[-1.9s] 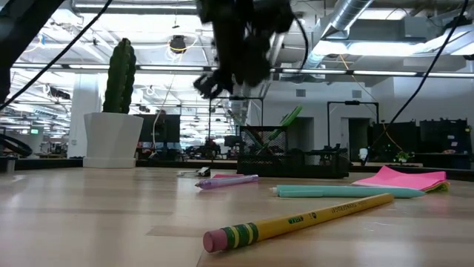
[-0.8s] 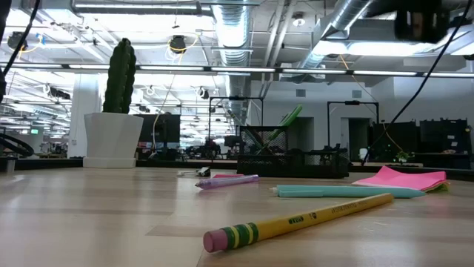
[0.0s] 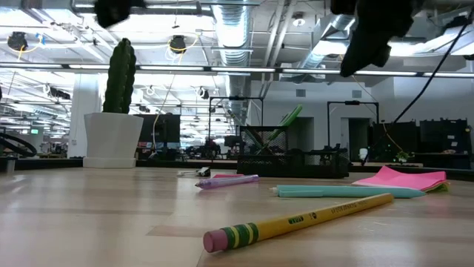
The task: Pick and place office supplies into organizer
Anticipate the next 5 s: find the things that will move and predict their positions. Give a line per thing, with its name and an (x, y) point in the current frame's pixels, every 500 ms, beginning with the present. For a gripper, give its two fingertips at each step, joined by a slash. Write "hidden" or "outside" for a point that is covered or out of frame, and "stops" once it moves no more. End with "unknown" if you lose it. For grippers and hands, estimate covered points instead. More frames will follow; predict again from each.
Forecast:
teal pen: (348, 191) (348, 191) (348, 191) (348, 191) (348, 191) (323, 174) (281, 136) (240, 90) (229, 108) (239, 102) (244, 104)
robot's left gripper: (150, 7)/outside (214, 85)/(215, 67) (288, 160)/(292, 153) (270, 187)/(275, 187) (265, 197)/(267, 201) (263, 195)/(263, 195) (239, 58)/(239, 58) (225, 64)/(225, 64) (217, 80)/(217, 80) (223, 75)/(223, 75) (227, 76)/(227, 76)
robot's right gripper: (345, 70)/(344, 76) (323, 105)/(320, 109) (313, 83)/(313, 89) (308, 79)/(309, 85) (308, 79)/(309, 85) (308, 79)/(309, 86) (259, 16)/(262, 25) outside outside outside outside

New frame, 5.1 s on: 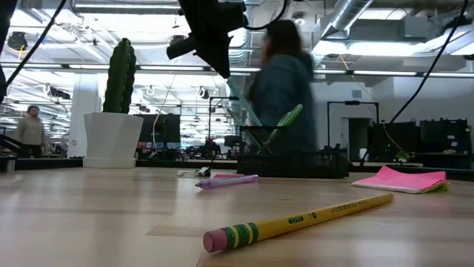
teal pen: (245, 105) (253, 114) (255, 115) (258, 115) (259, 116) (263, 118) (269, 125) (274, 136) (278, 145) stops
black mesh desk organizer: (290, 156) (298, 156) (301, 156) (303, 156) stops
robot's left gripper: (228, 78)/(228, 78) (233, 94)/(233, 94) (228, 103)/(228, 103) (240, 91)/(240, 91) (244, 92)/(244, 92) (245, 94)/(245, 94) (254, 90)/(251, 93) (240, 71)/(237, 76) outside outside (183, 25)/outside

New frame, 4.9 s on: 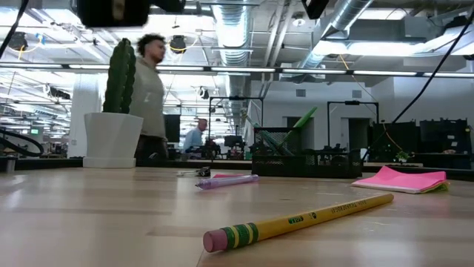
yellow pencil: (300, 220) (303, 221) (305, 222) (310, 225) (330, 233) (329, 232) (329, 232) (330, 233) (314, 228) (282, 216) (253, 181)
robot's left gripper: (178, 4)/outside (174, 121)/(175, 91) (213, 139)/(216, 112) (209, 240)/(211, 241) (214, 233)/(220, 234) (61, 91)/(39, 65) outside (100, 11)/outside (90, 17)/(89, 9) (82, 20)/(80, 13) (92, 23)/(91, 17)
robot's right gripper: outside outside outside/(263, 3) outside outside (375, 56)/(355, 66) (323, 91)/(303, 99) (395, 219)/(365, 218) (332, 259)/(308, 255) (308, 254)/(300, 252) (234, 186)/(233, 186)

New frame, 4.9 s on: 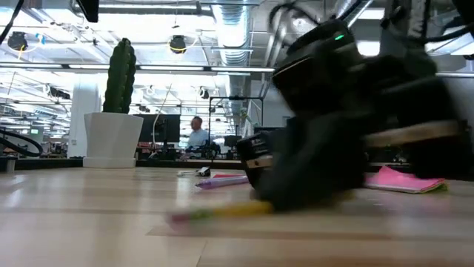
yellow pencil: (263, 207) (235, 100) (289, 87) (293, 94) (285, 115) (278, 124) (280, 132) (286, 133) stops
robot's left gripper: (90, 22)/(89, 16) (108, 25)/(109, 20) (122, 16)/(123, 11) (135, 23)/(136, 20) (150, 38)/(150, 38) (154, 46)/(152, 47) (154, 50)/(152, 52) (154, 51)/(152, 52) (137, 28)/(137, 25) outside (134, 4)/outside
robot's right gripper: (257, 207)/(255, 207) (216, 97)/(216, 97) (284, 94)/(284, 93) (296, 92)/(296, 92) (287, 110)/(286, 110) (281, 117)/(280, 117) (275, 134)/(273, 134) (274, 122)/(270, 120) (246, 3)/(240, 12) (268, 32)/(254, 42) (276, 91)/(262, 96)

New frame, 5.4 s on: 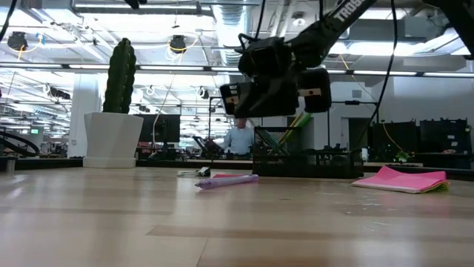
purple pen: (227, 182) (227, 182) (224, 181) (213, 180) (210, 111) (262, 101) (297, 105) (289, 101) (283, 132) (279, 134) (278, 138)
pink eraser: (228, 177) (228, 177) hidden hidden (238, 177) stops
robot's right gripper: (253, 114)/(239, 114) (243, 167)/(229, 168) (243, 201)/(230, 201) (237, 207)/(233, 206) (213, 112)/(211, 114) (265, 79)/(265, 79) (301, 102)/(300, 101) (291, 97)/(289, 95) (287, 127)/(285, 126) (281, 123)/(276, 120) (277, 111)/(271, 104)

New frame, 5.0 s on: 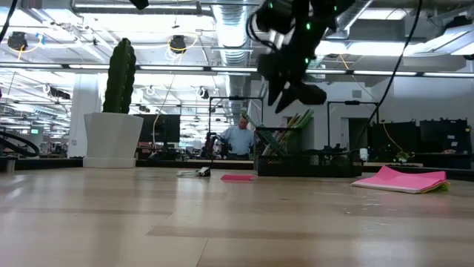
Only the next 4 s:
black mesh desk organizer: (306, 156) (306, 156) (306, 156) (306, 156) (306, 156) (303, 156) (299, 156) stops
robot's left gripper: (143, 11)/(146, 9) outside (112, 11)/(114, 6) (113, 14)/(115, 8) stops
robot's right gripper: (277, 111)/(271, 104) (276, 25)/(272, 30) (270, 55)/(266, 60) (275, 91)/(274, 95) (262, 131)/(262, 134) (233, 176)/(235, 173) (231, 172)/(235, 169) (231, 176)/(236, 175) (222, 189)/(226, 188)

